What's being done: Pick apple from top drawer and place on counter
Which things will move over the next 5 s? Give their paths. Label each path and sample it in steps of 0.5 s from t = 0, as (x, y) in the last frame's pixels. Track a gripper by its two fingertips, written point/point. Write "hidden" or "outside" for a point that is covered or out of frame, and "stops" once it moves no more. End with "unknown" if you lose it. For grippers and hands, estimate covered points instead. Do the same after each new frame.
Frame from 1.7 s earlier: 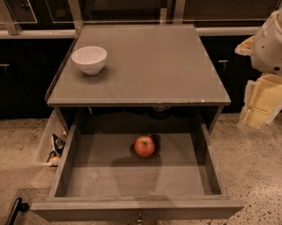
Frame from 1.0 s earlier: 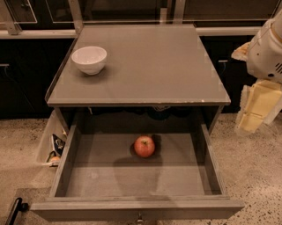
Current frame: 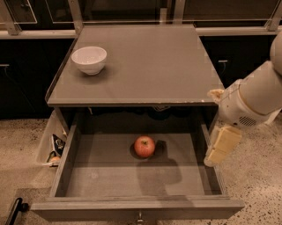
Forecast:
robot gripper: (208, 163)/(208, 93) (198, 168)/(198, 100) (187, 172)/(188, 107) (173, 176)/(177, 115) (158, 175)/(167, 120) (149, 172)/(161, 121) (146, 171)/(158, 123) (143, 171)/(155, 124) (139, 170)/(151, 125) (137, 166)/(147, 130) (136, 161)/(144, 134)

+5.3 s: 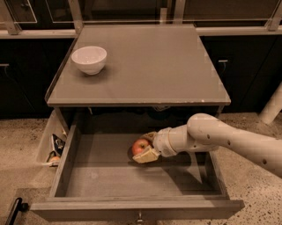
red apple: (142, 149) (144, 150) (145, 151) (149, 141) (159, 125) (171, 106) (177, 93) (173, 85) (167, 68) (161, 59) (157, 59)
robot gripper: (134, 159)/(141, 138) (136, 160)/(142, 138) (137, 161)/(143, 139) (142, 153)/(147, 128) (151, 138)/(155, 112) (162, 119)/(168, 92) (167, 106)/(173, 79) (164, 98)/(170, 71) (158, 80)/(164, 55) (153, 70)/(159, 46) (150, 70)/(155, 48)

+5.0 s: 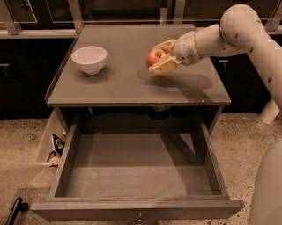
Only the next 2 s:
red apple: (157, 59) (156, 64) (156, 66) (156, 67) (156, 69)
robot gripper: (150, 70)/(155, 48) (149, 74)/(153, 54) (149, 76)/(153, 55) (149, 77)/(153, 56) (149, 80)/(153, 58)

